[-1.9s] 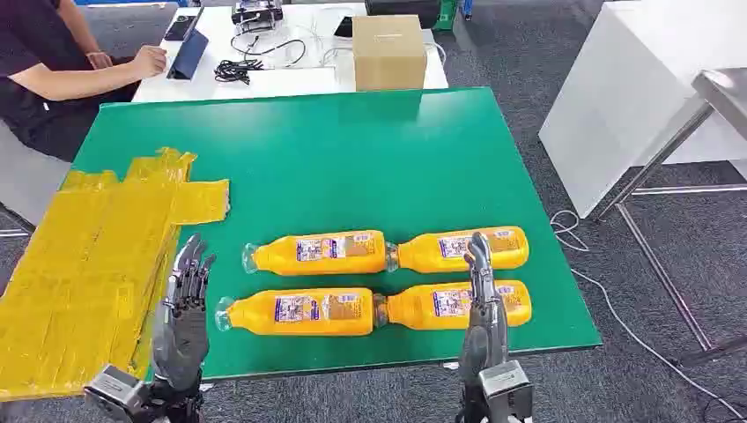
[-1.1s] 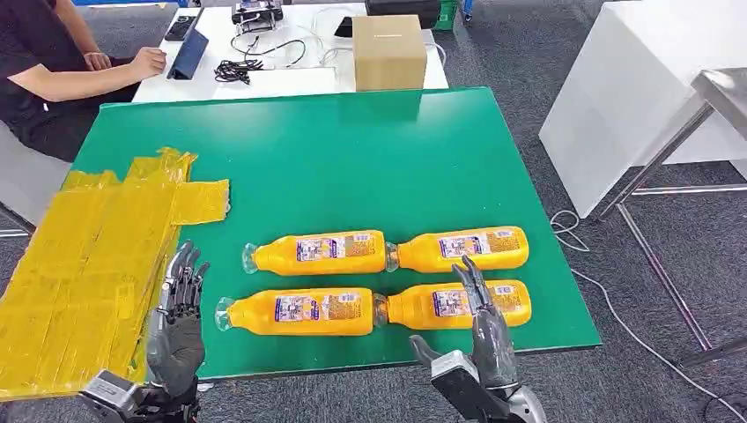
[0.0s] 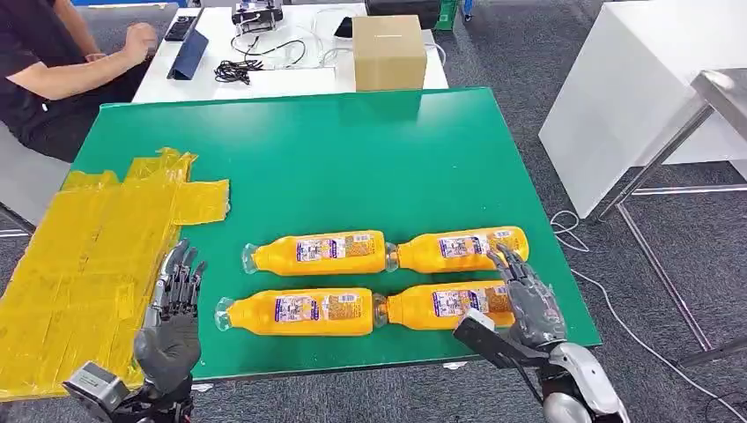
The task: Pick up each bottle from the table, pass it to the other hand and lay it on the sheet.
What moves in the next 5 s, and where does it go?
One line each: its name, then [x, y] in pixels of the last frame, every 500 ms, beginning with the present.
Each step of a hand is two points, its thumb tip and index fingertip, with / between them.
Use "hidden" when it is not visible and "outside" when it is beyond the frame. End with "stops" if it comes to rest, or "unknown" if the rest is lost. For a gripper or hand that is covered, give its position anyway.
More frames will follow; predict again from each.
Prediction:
orange detergent bottle: [455, 305] [455, 308] [455, 311] [449, 310] [442, 293] [380, 247] [317, 200] [279, 217] [240, 235] [202, 252] [195, 253]
black smartphone: [180, 27] [153, 26] [126, 25] [130, 48] [119, 41] [116, 39] [113, 37] [111, 34] stops
left robot hand: [141, 333]/[183, 242] [142, 328]/[184, 239] [144, 322]/[184, 236] [135, 319]/[179, 235] [125, 326]/[172, 244] [145, 321]/[184, 245] [166, 316]/[197, 245] [161, 314]/[186, 247] [157, 313]/[175, 249] [153, 312]/[163, 251] [170, 298]/[164, 248]
right robot hand: [473, 324]/[491, 251] [477, 330]/[490, 268] [481, 335]/[489, 284] [486, 337]/[491, 296] [483, 338]/[486, 289] [416, 301]/[427, 244] [348, 264]/[369, 199] [320, 275]/[335, 209] [292, 286]/[302, 220] [264, 297]/[268, 230] [256, 298]/[259, 231]
human hand on the left: [152, 28]/[156, 39] [135, 25]/[146, 33] [118, 21]/[137, 28] [121, 48]/[135, 54] [100, 41]/[125, 53] [101, 39]/[123, 49] [102, 36]/[121, 46] [100, 34]/[119, 42] [98, 32]/[118, 38] stops

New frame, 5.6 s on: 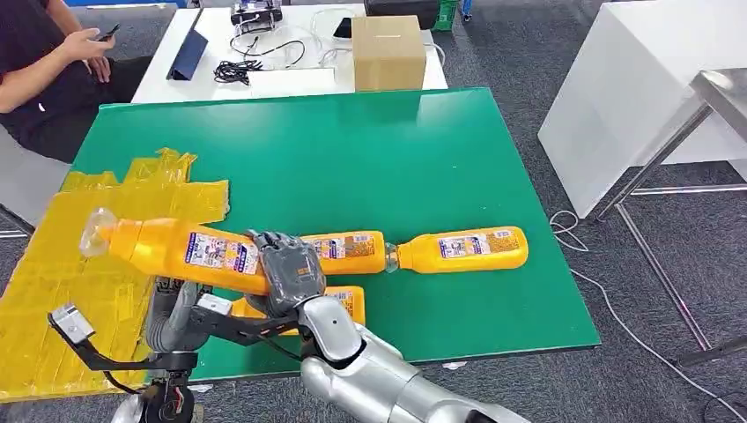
orange detergent bottle: [187, 254] [178, 264] [173, 271] [172, 274] [171, 273] [172, 267] [175, 259] [148, 290] [143, 291] [143, 289] [148, 278]
left robot hand: [191, 280]/[166, 243] [190, 281]/[170, 234] [189, 280]/[172, 232] [188, 276]/[173, 235] [190, 272]/[175, 233] [179, 265]/[160, 222] [158, 257]/[133, 209] [136, 290]/[108, 242] [132, 290]/[102, 242] [134, 289]/[106, 241] [147, 286]/[126, 236]
right robot hand: [247, 299]/[249, 233] [243, 303]/[240, 238] [242, 306]/[236, 240] [241, 307]/[233, 241] [233, 313]/[229, 236] [228, 345]/[245, 299] [228, 391]/[274, 409] [555, 275]/[482, 151] [580, 282]/[516, 146] [576, 282]/[512, 147] [555, 281]/[494, 154]

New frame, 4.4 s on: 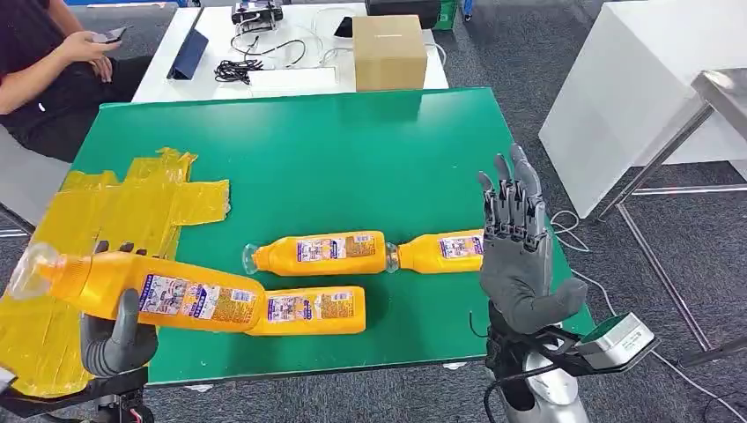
orange detergent bottle: [142, 291] [147, 280] [152, 269] [172, 255] [205, 240] [201, 245] stops
left robot hand: [131, 290]/[102, 242] [145, 287]/[122, 237] [159, 283]/[142, 233] [176, 289]/[158, 234] [181, 298]/[157, 239] [115, 272]/[110, 231] [70, 269]/[78, 226] [56, 272]/[68, 226] [55, 273]/[69, 228] [57, 276]/[70, 237] [48, 281]/[65, 242]
right robot hand: [580, 282]/[516, 146] [559, 281]/[497, 153] [538, 281]/[479, 160] [487, 277]/[451, 169] [405, 271]/[412, 184] [384, 280]/[393, 201] [349, 290]/[361, 219] [315, 304]/[320, 236] [295, 328]/[290, 259] [306, 339]/[300, 284] [314, 338]/[307, 290]
human hand on the left: [99, 35]/[121, 44] [93, 34]/[120, 45] [88, 32]/[120, 45] [86, 31]/[119, 44] [89, 29]/[119, 39] [86, 26]/[116, 34] [87, 25]/[115, 32] [91, 29]/[114, 34] [93, 32]/[115, 37] stops

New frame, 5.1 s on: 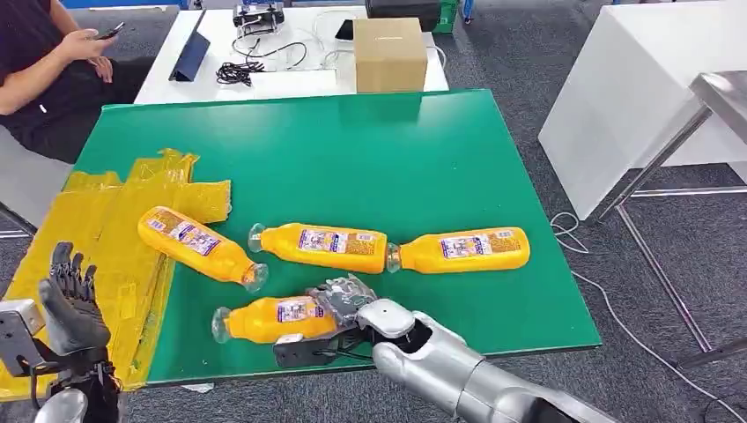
orange detergent bottle: [293, 317] [284, 252] [291, 247] [261, 260] [229, 272] [194, 279] [189, 280] [176, 273] [133, 267] [130, 285] [142, 306]
left robot hand: [45, 282]/[64, 243] [121, 305]/[125, 256] [197, 315]/[171, 246] [229, 311]/[198, 250] [220, 304]/[196, 251] [221, 287]/[193, 236] [215, 278]/[190, 240] [204, 268]/[158, 236] [164, 274]/[107, 240] [162, 299]/[136, 247] [183, 312]/[170, 262]
right robot hand: [315, 338]/[308, 291] [307, 305]/[315, 235] [309, 299]/[323, 232] [294, 308]/[295, 236] [277, 314]/[265, 240] [248, 319]/[232, 244] [242, 319]/[226, 246] [262, 316]/[268, 242] [312, 285]/[342, 220] [335, 263]/[364, 206] [335, 262]/[362, 206]

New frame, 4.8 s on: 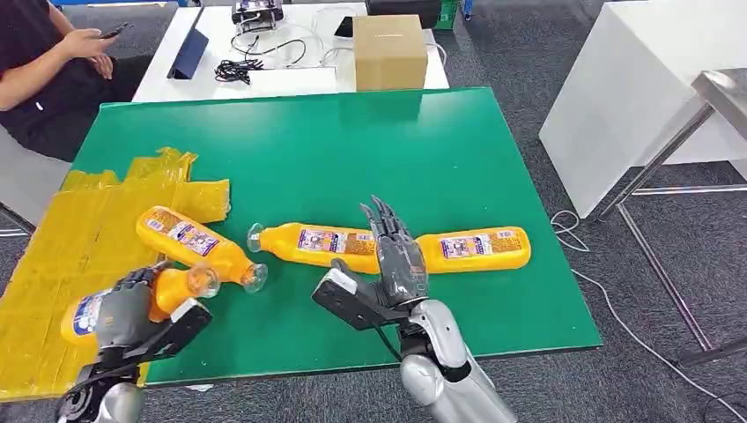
orange detergent bottle: [137, 305] [151, 308] [162, 311] [163, 316] [163, 316] [163, 316] [163, 316] [135, 312] [93, 224] [120, 89] [162, 70]
black smartphone: [112, 32] [113, 34] [113, 35] [123, 19] [181, 23] [186, 24] stops
left robot hand: [182, 313]/[168, 263] [185, 311]/[174, 262] [193, 304]/[169, 255] [126, 271]/[123, 216] [133, 265]/[133, 208] [134, 265]/[135, 207] [135, 264]/[137, 207] [138, 261]/[143, 203] stops
right robot hand: [335, 262]/[362, 206] [334, 262]/[361, 206] [337, 264]/[365, 207] [356, 257]/[389, 200] [342, 249]/[372, 195] [339, 258]/[364, 206] [336, 268]/[356, 216] [344, 271]/[355, 223] [339, 271]/[349, 221] [339, 273]/[348, 224] [344, 275]/[350, 230]
human hand on the left: [100, 32]/[119, 39] [100, 35]/[120, 40] [99, 36]/[120, 41] [117, 20]/[137, 21] [187, 11]/[194, 20] [166, 102]/[163, 120] [145, 193]/[132, 220] [107, 263]/[80, 301] [94, 212]/[75, 247] [116, 113]/[139, 142] [157, 140]/[162, 166]

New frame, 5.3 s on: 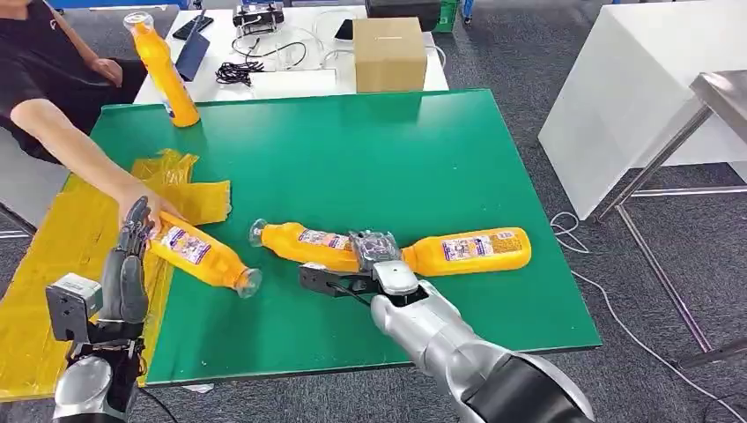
orange detergent bottle: [196, 251] [102, 186] [99, 107] [116, 82] [119, 79] stops
orange detergent bottle: [322, 247] [316, 202] [279, 176] [208, 220] [165, 272] [144, 291] [135, 288] [130, 281] [124, 275] [129, 285] [136, 300]
left robot hand: [132, 257]/[145, 197] [131, 283]/[148, 226] [154, 300]/[142, 239] [173, 302]/[147, 248] [170, 294]/[152, 230] [159, 296]/[140, 227] [155, 296]/[130, 230] [154, 295]/[123, 233] [152, 294]/[115, 237] [160, 301]/[133, 250] [171, 310]/[157, 265]
right robot hand: [347, 275]/[351, 233] [334, 243]/[355, 199] [317, 237]/[330, 173] [271, 272]/[270, 202] [246, 312]/[232, 241] [232, 329]/[215, 257] [258, 314]/[256, 242] [292, 293]/[310, 219] [327, 272]/[365, 197] [349, 259]/[386, 185] [367, 248]/[400, 176]
human hand on the left: [183, 216]/[154, 236] [99, 171]/[90, 212] [100, 123]/[119, 153] [100, 92]/[110, 105] outside outside outside outside outside outside outside

